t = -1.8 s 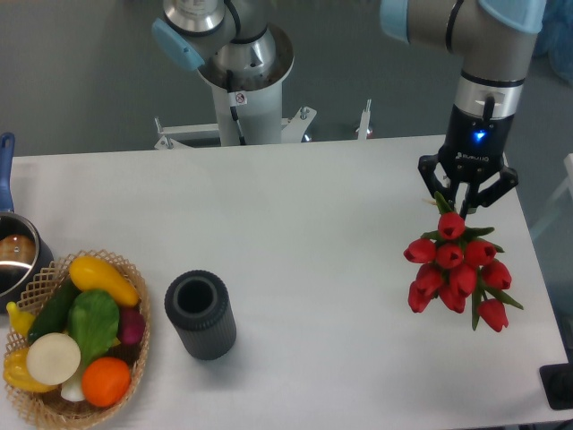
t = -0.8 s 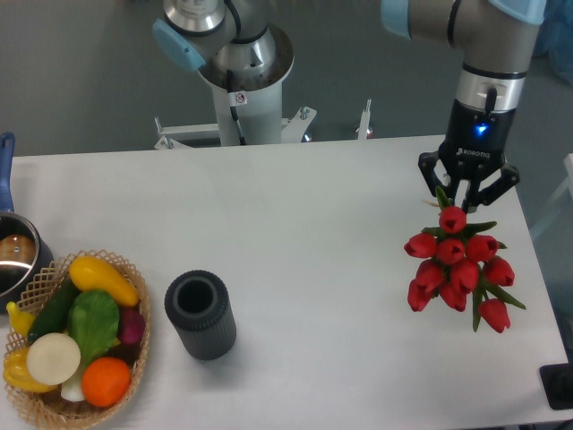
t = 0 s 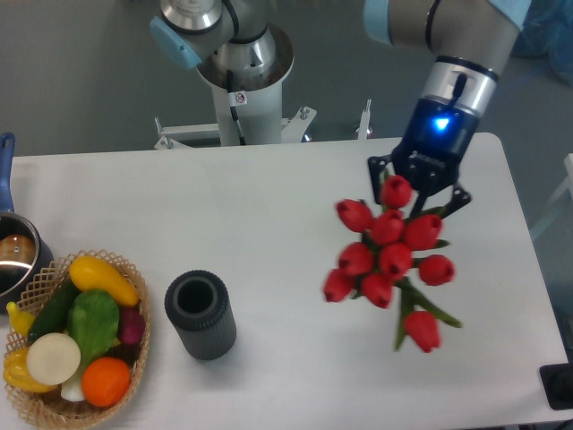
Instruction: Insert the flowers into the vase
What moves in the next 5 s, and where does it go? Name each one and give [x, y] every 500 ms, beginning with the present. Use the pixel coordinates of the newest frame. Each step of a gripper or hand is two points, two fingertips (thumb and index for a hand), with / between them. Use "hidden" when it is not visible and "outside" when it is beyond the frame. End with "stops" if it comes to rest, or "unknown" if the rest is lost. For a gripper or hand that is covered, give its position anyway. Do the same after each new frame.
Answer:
red tulip bouquet: [392, 254] [307, 241] [222, 229] [192, 213] [172, 214] [175, 235] [180, 253] [182, 262] [181, 270] [181, 277] [186, 284]
gripper: [399, 247]/[385, 241] [302, 254]/[292, 246] [245, 252]/[234, 242] [212, 240]/[202, 229] [182, 246]/[174, 233] [188, 262]/[180, 250] [194, 276]/[186, 263] [194, 279]/[185, 265] [192, 288]/[184, 274] [192, 291]/[185, 279] [196, 297]/[189, 285]

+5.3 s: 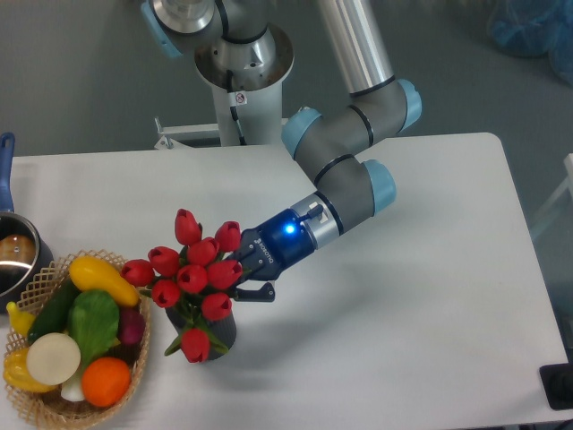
red tulip bouquet: [190, 288] [191, 291] [190, 295] [187, 299] [190, 304] [190, 303] [188, 301] [188, 300] [188, 300] [191, 300] [206, 308]
dark ribbed cylindrical vase: [201, 315] [201, 315] [201, 315] [201, 315] [201, 315] [201, 315] [201, 315] [201, 315] [201, 315] [203, 315] [217, 323]
human hand: outside outside outside outside outside outside outside outside outside [176, 357]/[237, 319] [191, 343]/[248, 312]
gripper: [201, 300]/[194, 288] [203, 303]/[196, 291] [205, 305]/[196, 290] [210, 306]/[198, 287] [213, 311]/[197, 286] [229, 314]/[203, 274] [273, 303]/[237, 260] [343, 277]/[297, 241] [406, 249]/[353, 221] [478, 206]/[418, 191] [506, 118]/[447, 115]

